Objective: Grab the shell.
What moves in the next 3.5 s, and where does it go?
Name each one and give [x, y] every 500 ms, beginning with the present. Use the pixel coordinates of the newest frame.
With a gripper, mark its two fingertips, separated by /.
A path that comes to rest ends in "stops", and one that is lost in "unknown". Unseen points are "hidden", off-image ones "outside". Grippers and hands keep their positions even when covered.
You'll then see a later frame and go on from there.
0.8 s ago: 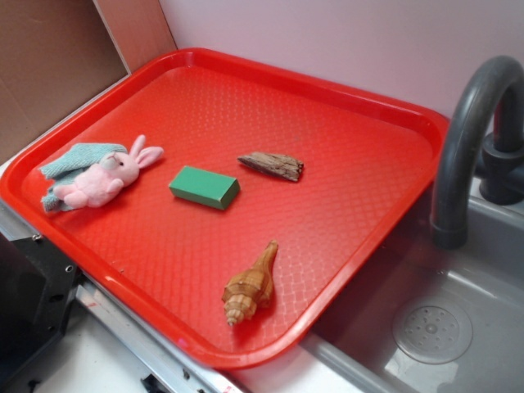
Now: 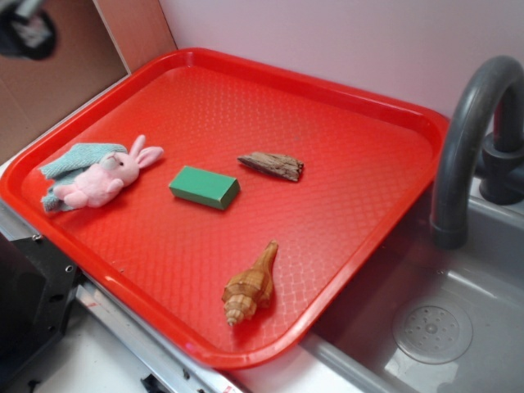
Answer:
brown spiral seashell: [250, 287] [250, 287] [250, 287] [250, 287] [257, 287] [266, 286] [252, 281] [202, 206]
robot's right gripper: outside/[39, 62] [93, 129]/[156, 120] [187, 209]/[256, 208] [215, 265]/[286, 275] [214, 298]/[285, 313] [236, 307]/[295, 320] [244, 310]/[289, 320] [196, 237]/[239, 246]

